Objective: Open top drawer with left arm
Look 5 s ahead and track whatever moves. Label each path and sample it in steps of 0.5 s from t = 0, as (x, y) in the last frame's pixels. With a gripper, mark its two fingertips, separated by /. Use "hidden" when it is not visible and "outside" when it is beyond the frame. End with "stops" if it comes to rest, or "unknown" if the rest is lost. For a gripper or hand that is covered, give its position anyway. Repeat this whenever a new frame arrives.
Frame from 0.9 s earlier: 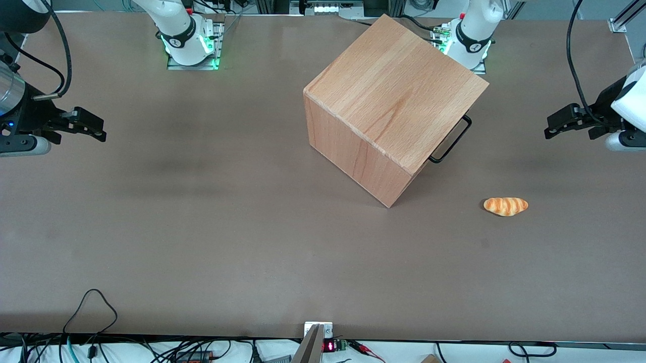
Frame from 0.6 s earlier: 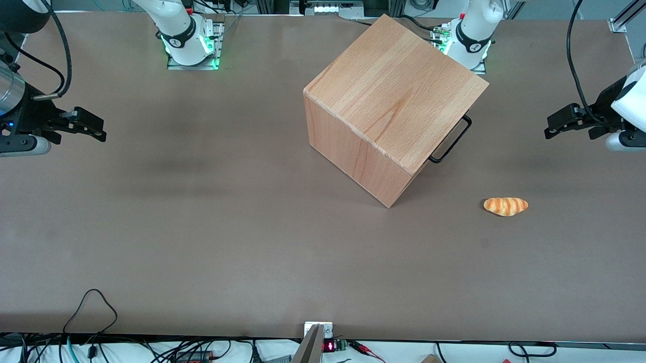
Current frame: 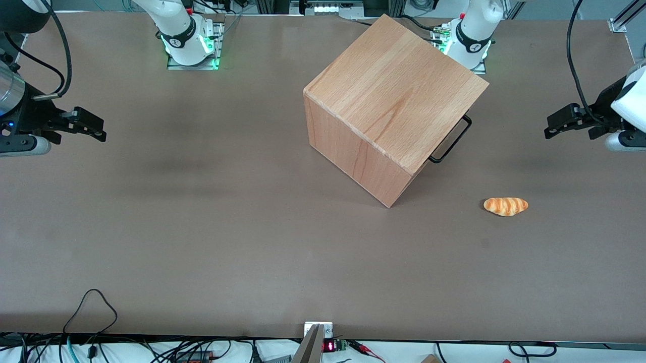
wooden top drawer with black handle: (387, 105) (387, 105) (387, 105) (387, 105) (387, 105) (387, 105) (390, 108) (414, 124) (449, 148) (464, 158) (476, 167)
gripper: (548, 134)/(589, 135) (529, 141)/(568, 143) (488, 142)/(521, 149) (463, 140)/(492, 150) (455, 138)/(483, 150) (455, 139)/(481, 154) (456, 142)/(480, 162) (479, 159)/(503, 180) (519, 174)/(547, 193) (543, 189)/(576, 205) (549, 194)/(583, 211)

